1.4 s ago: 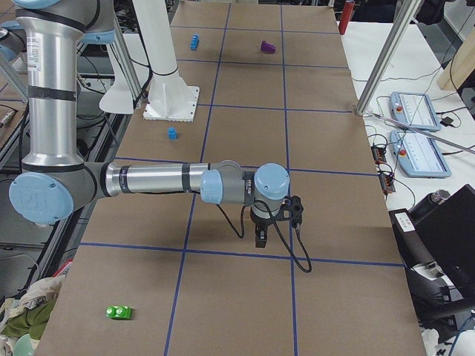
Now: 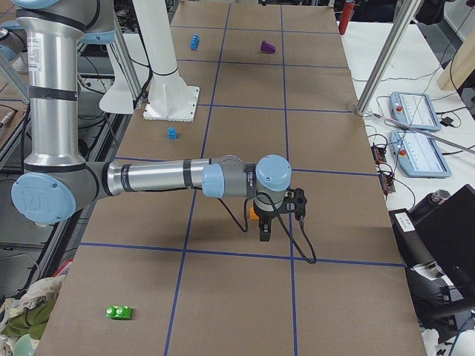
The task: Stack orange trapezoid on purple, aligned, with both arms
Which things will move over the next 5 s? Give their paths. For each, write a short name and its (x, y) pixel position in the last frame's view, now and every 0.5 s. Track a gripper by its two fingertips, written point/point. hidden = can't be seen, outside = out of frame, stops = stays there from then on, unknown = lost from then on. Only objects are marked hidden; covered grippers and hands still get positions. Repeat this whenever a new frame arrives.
purple trapezoid block: (268, 47) (268, 47) (268, 47) (268, 47) (268, 47) (268, 47) (268, 44) (270, 53) (275, 70) (279, 88) (280, 100)
robot's left gripper: (267, 1)/(263, 7) (264, 21)/(262, 28) (265, 32)/(262, 39) (267, 39)/(264, 46) (267, 43)/(264, 50) (267, 45)/(264, 51) (265, 46)/(264, 49) (269, 45)/(268, 48) (276, 64)/(274, 67) (280, 88)/(277, 91) (277, 99)/(273, 103)
robot's right gripper: (263, 210)/(263, 236) (264, 210)/(264, 235) (264, 210)/(264, 235) (264, 210)/(264, 236) (264, 211)/(264, 236) (264, 210)/(264, 236) (264, 210)/(264, 236) (268, 204)/(268, 230) (275, 199)/(273, 223) (277, 203)/(276, 227) (272, 204)/(271, 228)

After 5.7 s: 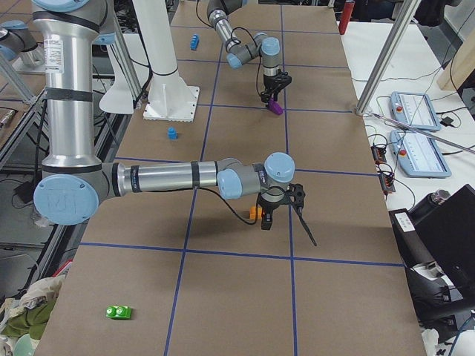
orange trapezoid block: (258, 213) (258, 213) (258, 213) (258, 213) (258, 213) (265, 187) (274, 156) (283, 124) (277, 106) (273, 94) (273, 96)
robot's left gripper: (274, 102)/(268, 107) (278, 99)/(268, 107) (282, 96)/(272, 104) (283, 95)/(274, 103) (284, 95)/(274, 103) (288, 88)/(278, 96) (294, 62)/(285, 70) (294, 36)/(285, 44) (294, 19)/(284, 26) (292, 16)/(282, 24) (292, 15)/(282, 23)
robot's right gripper: (265, 203)/(264, 226) (262, 199)/(262, 219) (260, 201)/(260, 221) (258, 203)/(258, 222) (258, 206)/(258, 221) (258, 207)/(258, 214) (273, 175)/(271, 182) (282, 123)/(278, 127) (276, 99)/(271, 102) (274, 94)/(269, 95) (273, 96)/(268, 98)

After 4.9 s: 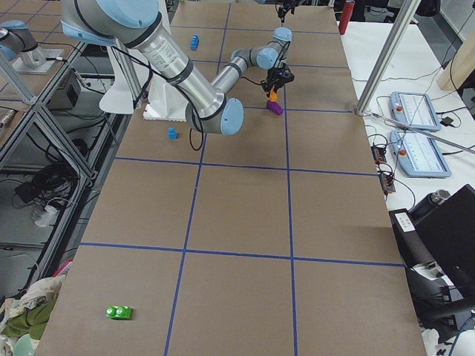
robot's left gripper: (292, 15)/(282, 23) (291, 15)/(282, 23) (290, 16)/(281, 23) (290, 16)/(281, 23) (290, 16)/(281, 23) (290, 16)/(281, 23) (290, 15)/(281, 23) (290, 15)/(281, 23) (291, 14)/(282, 22) (291, 8)/(282, 16) (291, 1)/(283, 8)
robot's right gripper: (273, 96)/(268, 97) (275, 96)/(269, 98) (275, 98)/(270, 100) (275, 98)/(270, 100) (276, 98)/(270, 100) (276, 100)/(271, 102) (275, 101)/(271, 103) (278, 97)/(269, 101) (286, 80)/(273, 87) (284, 83)/(273, 96) (291, 129)/(287, 146)

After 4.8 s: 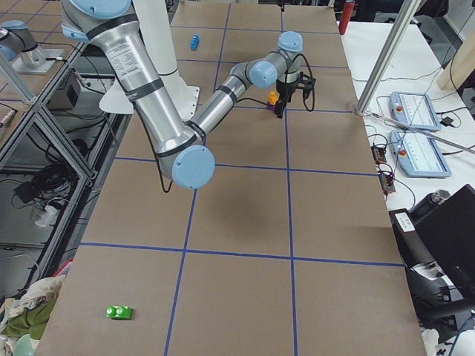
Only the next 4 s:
robot's left gripper: (291, 4)/(282, 12) outside/(282, 3) outside outside outside stops
robot's right gripper: (287, 103)/(280, 118) (289, 160)/(288, 180) (271, 197)/(274, 221) (264, 215)/(266, 240) (261, 219)/(262, 244) (259, 222)/(259, 247) (261, 222)/(261, 247) (261, 217)/(260, 243) (259, 218)/(257, 245)

